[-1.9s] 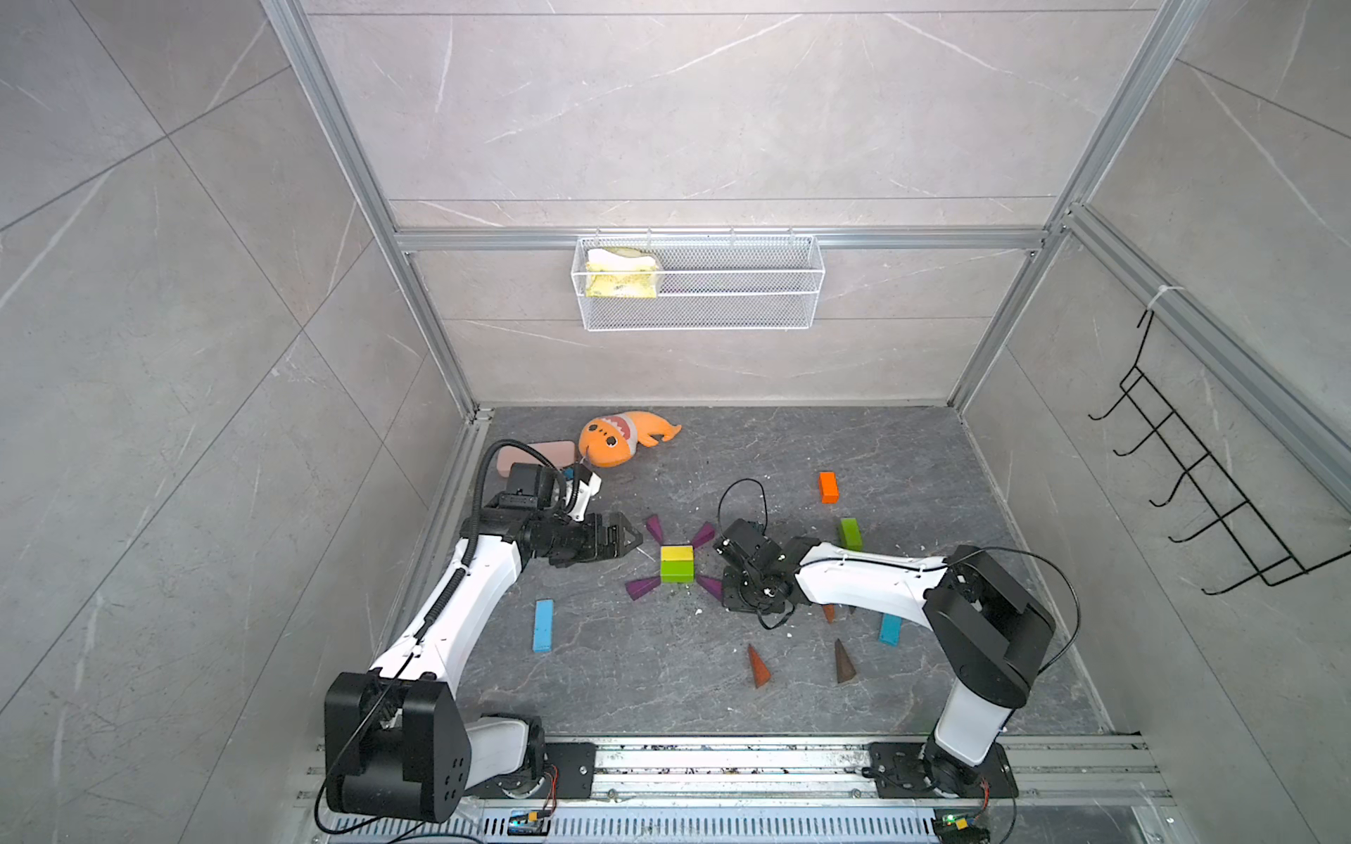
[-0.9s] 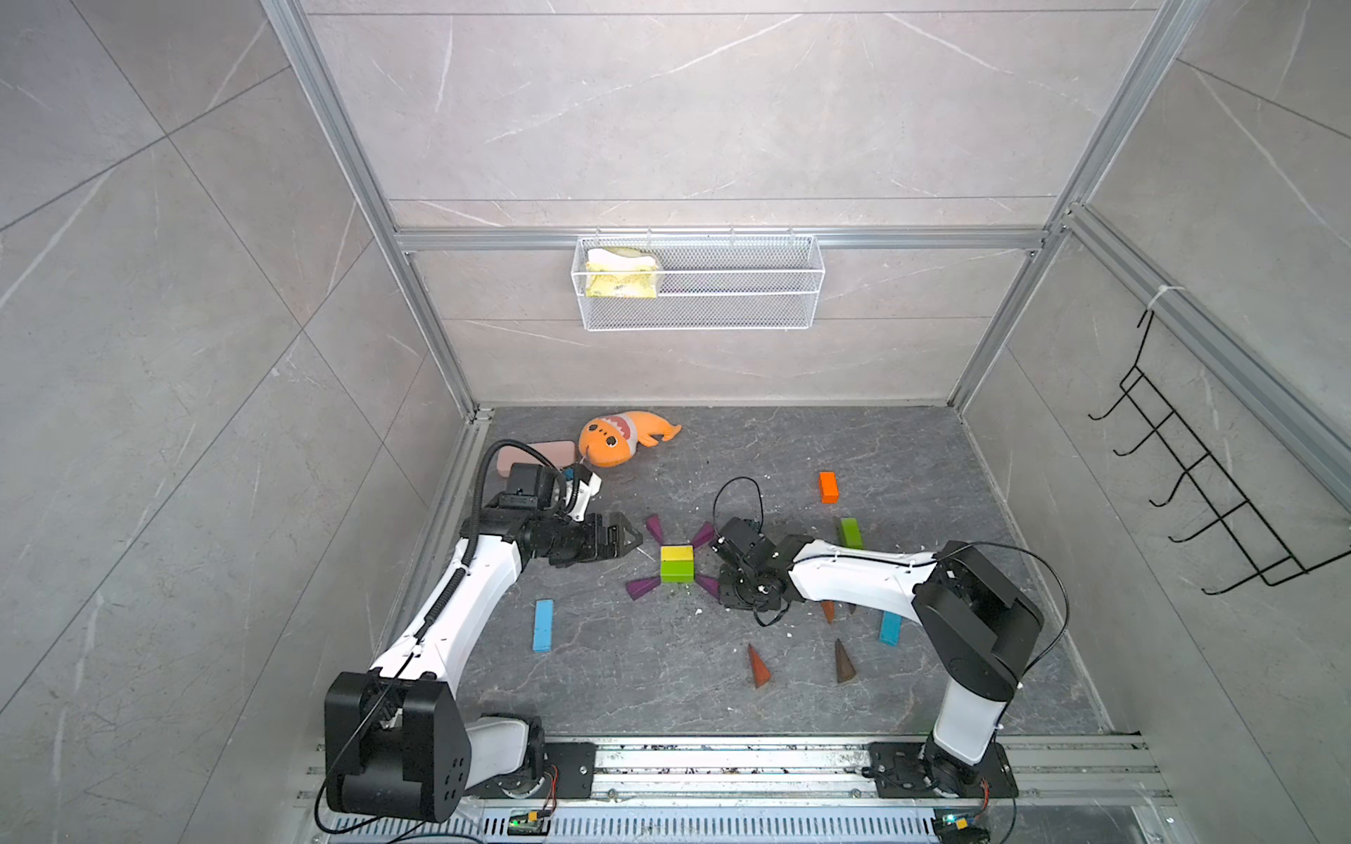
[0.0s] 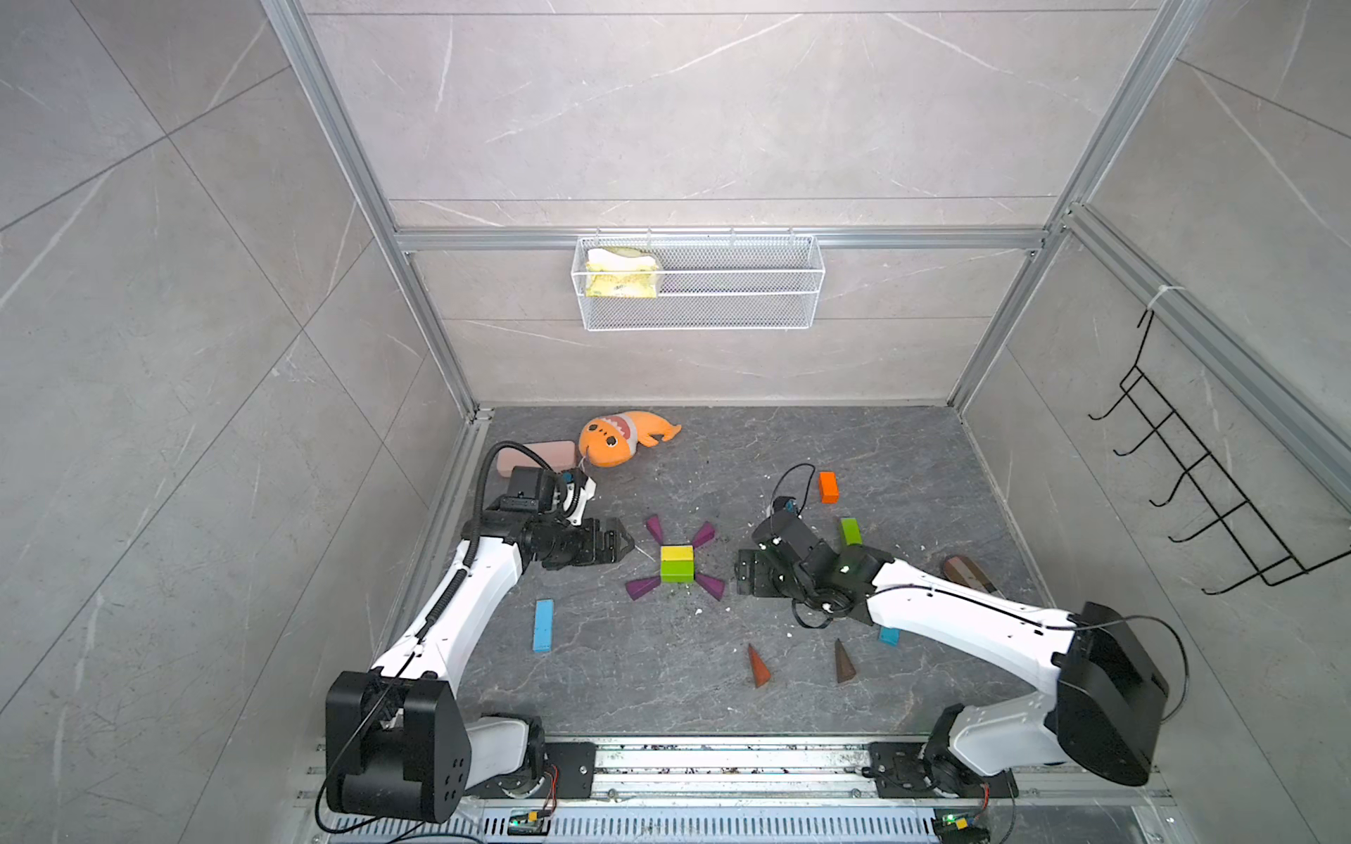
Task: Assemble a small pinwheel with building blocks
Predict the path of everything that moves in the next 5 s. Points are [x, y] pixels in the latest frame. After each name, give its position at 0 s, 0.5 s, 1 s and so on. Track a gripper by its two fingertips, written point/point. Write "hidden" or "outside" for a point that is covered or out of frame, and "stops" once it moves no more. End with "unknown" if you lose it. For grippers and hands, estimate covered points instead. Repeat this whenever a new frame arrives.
light blue long block: [543, 625] [543, 625] [543, 625] [546, 624] [553, 622] [559, 620] [561, 620] [559, 622] [564, 620] [625, 616] [665, 620]
left gripper: [631, 549]/[625, 534] [614, 584]/[614, 563] [583, 606]/[592, 590] [566, 617]/[581, 605] [560, 623]/[577, 610] [553, 629]/[574, 616] [555, 629]/[574, 614] [551, 629]/[572, 620] [555, 627]/[576, 618] [614, 622]/[638, 620] [653, 625]/[678, 625]
right gripper: [739, 589]/[739, 559] [756, 614]/[747, 584] [774, 644]/[758, 618] [778, 657]/[759, 632] [772, 659]/[754, 633] [766, 660]/[749, 635] [766, 660]/[749, 635] [766, 660]/[749, 635] [768, 658]/[749, 633] [791, 669]/[771, 644] [803, 676]/[781, 650]

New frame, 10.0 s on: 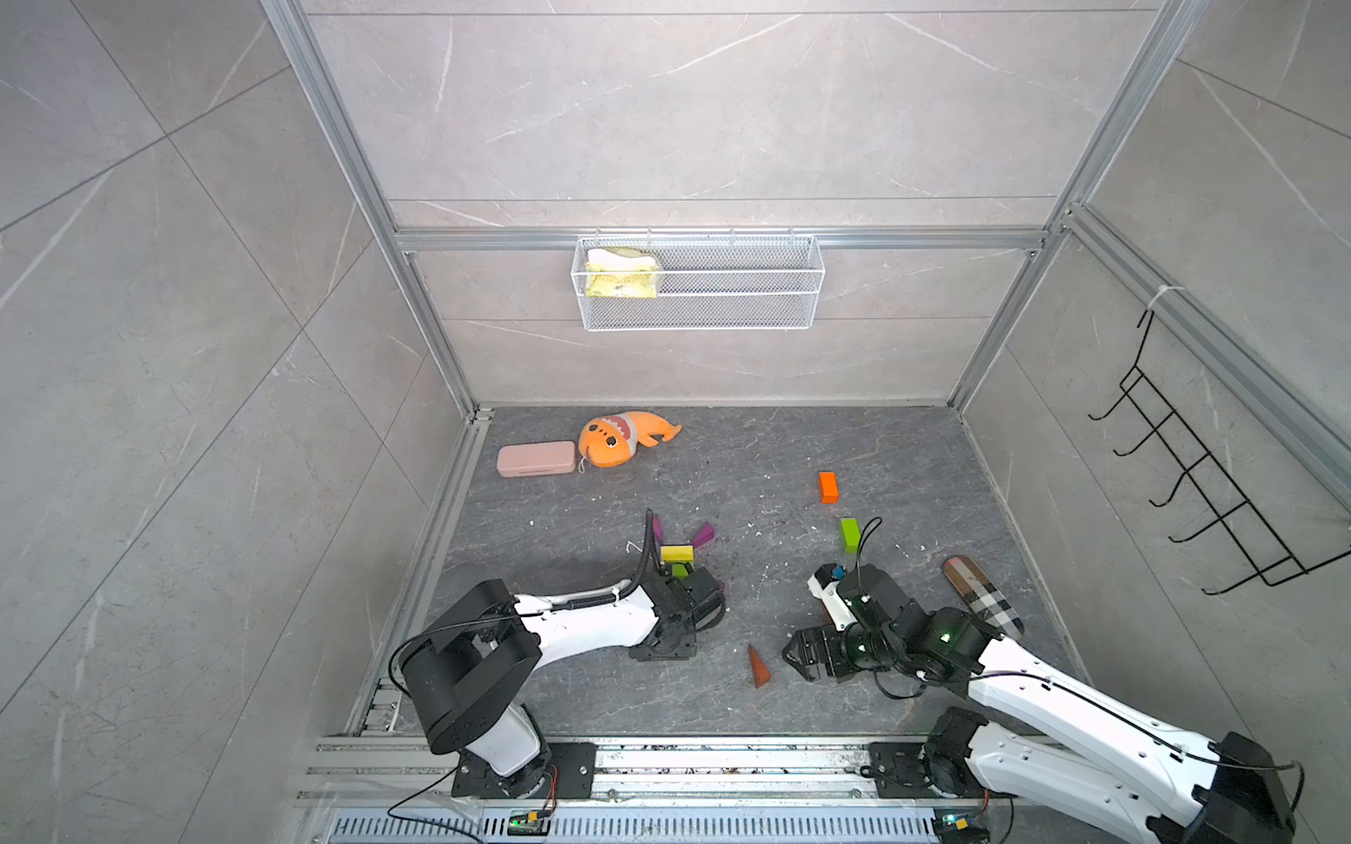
left gripper: [663, 637]/[684, 637] [664, 636]/[684, 636] [665, 635]/[684, 635] [662, 638]/[682, 637] [660, 639]/[677, 636] [675, 625]/[691, 619] [685, 561]/[698, 547] [693, 528]/[703, 510] [697, 529]/[708, 512] [700, 528]/[711, 511] [708, 529]/[719, 513]
right gripper: [804, 677]/[783, 652] [804, 677]/[783, 652] [804, 677]/[783, 652] [804, 677]/[783, 652] [805, 673]/[784, 648] [811, 653]/[792, 630] [831, 596]/[823, 571] [849, 555]/[842, 529] [862, 537]/[844, 512] [865, 541]/[840, 520] [862, 544]/[840, 536]

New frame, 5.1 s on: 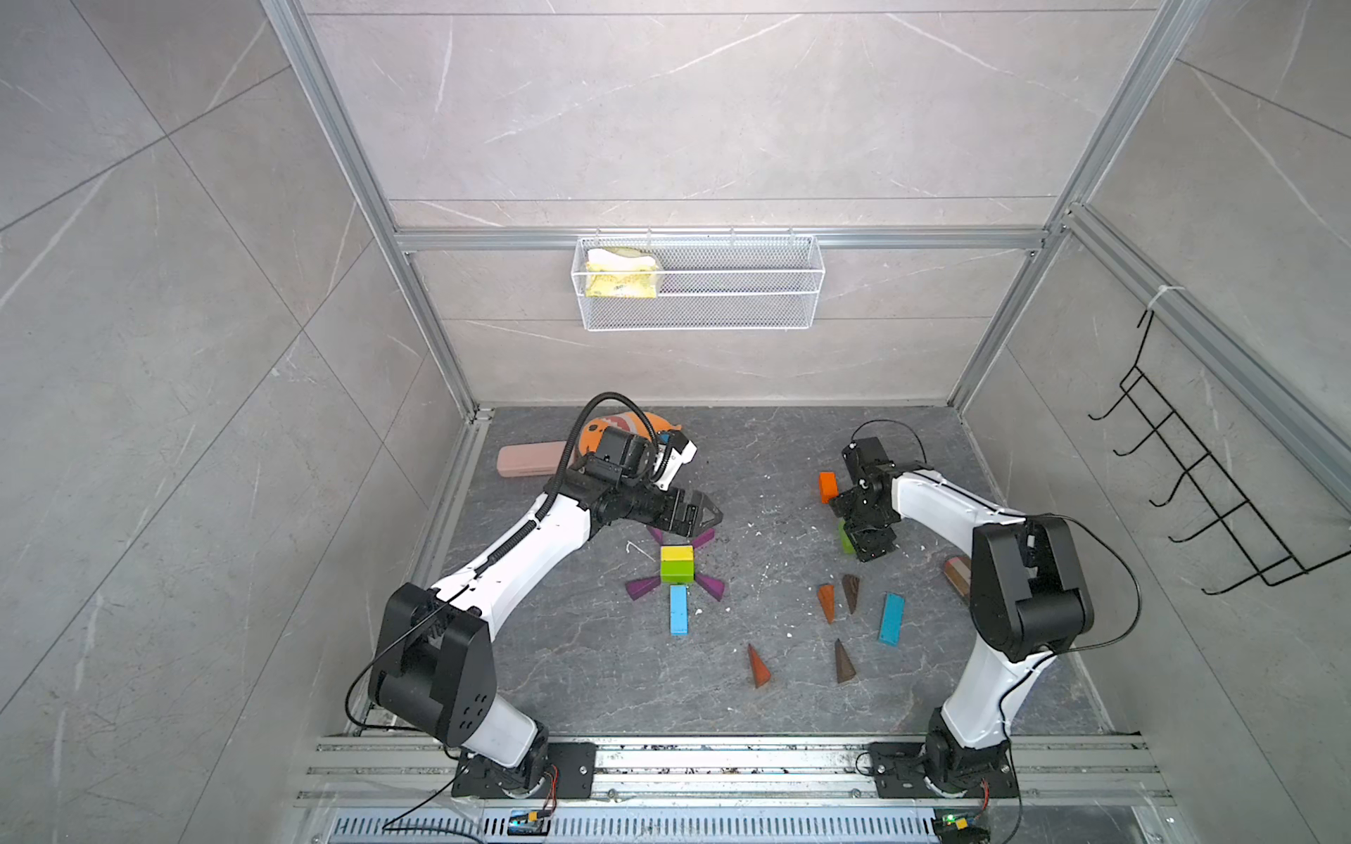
lime green block: [849, 536] [849, 536] [849, 536] [839, 524] [826, 519] [818, 547] [815, 556] [811, 559] stops
right gripper: [861, 544]/[840, 538] [859, 541]/[838, 540] [859, 537]/[840, 538] [849, 526]/[826, 515] [815, 525]/[802, 509] [805, 557]/[794, 540] [801, 566]/[794, 546] [800, 568]/[795, 546] [795, 568]/[791, 546] stops

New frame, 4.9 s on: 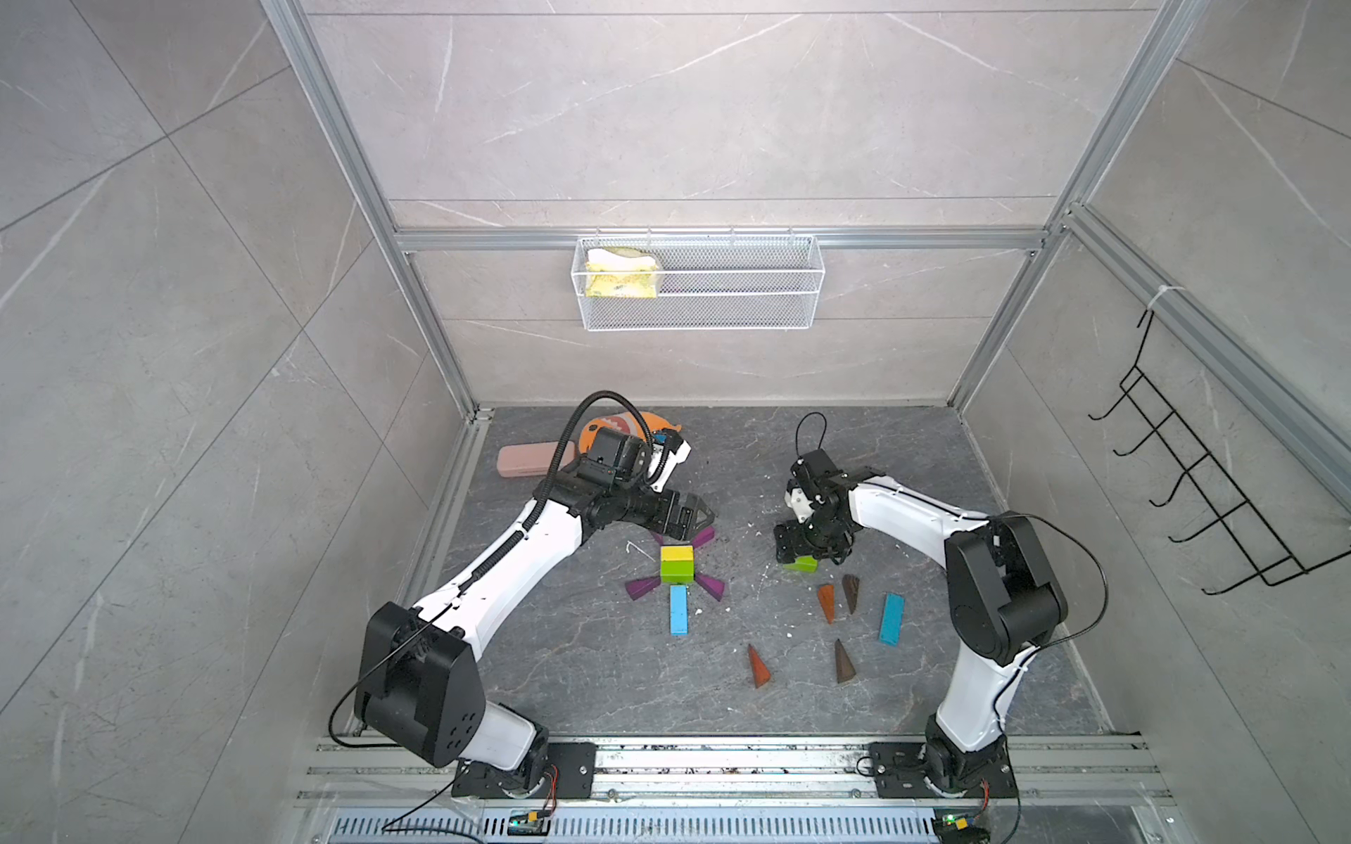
orange rectangular block: hidden hidden hidden [827, 487] [827, 487] [827, 487] [825, 494] [813, 508] [780, 542] [775, 601] [773, 599]
left gripper: [699, 532]/[709, 515] [699, 532]/[709, 515] [699, 532]/[709, 515] [699, 532]/[709, 515] [699, 532]/[709, 515] [699, 533]/[709, 516] [698, 536]/[708, 519] [694, 538]/[705, 520] [675, 548]/[687, 529] [633, 606]/[642, 587] [640, 612]/[650, 591]
right gripper: [790, 565]/[787, 542] [787, 565]/[783, 542] [783, 565]/[777, 540] [825, 508]/[796, 489] [845, 488]/[802, 471] [843, 488]/[809, 479] [837, 495]/[813, 490] [826, 511]/[804, 504] [792, 550]/[775, 531] [783, 612]/[768, 589] [775, 610]/[762, 589]

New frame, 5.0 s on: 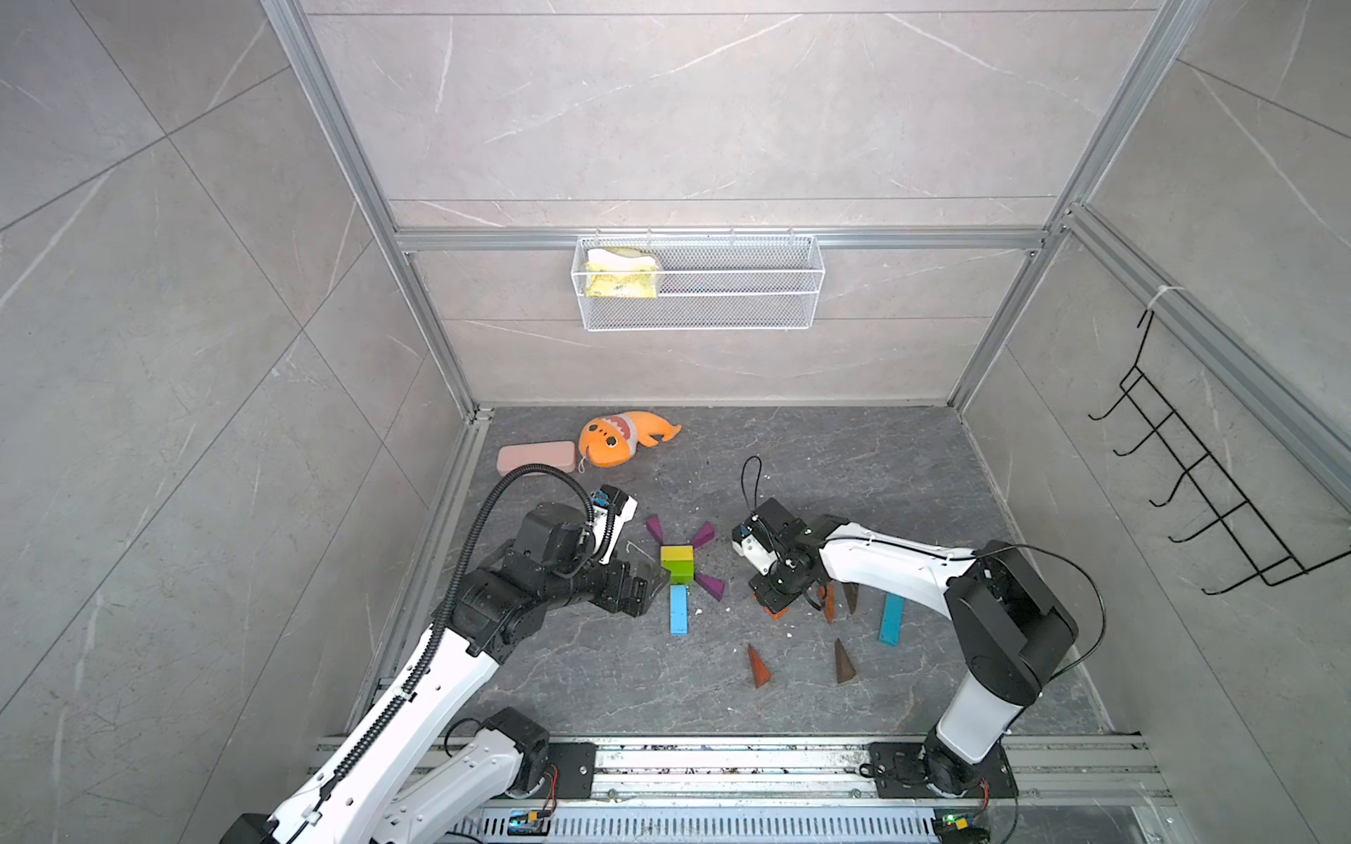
right gripper: [775, 610]/[762, 589] [775, 610]/[760, 589] [782, 598]/[766, 575] [765, 626]/[745, 612] [763, 632]/[742, 621] [771, 622]/[750, 612] [778, 617]/[757, 606] [776, 614]/[755, 605] [773, 612]/[752, 603] stops

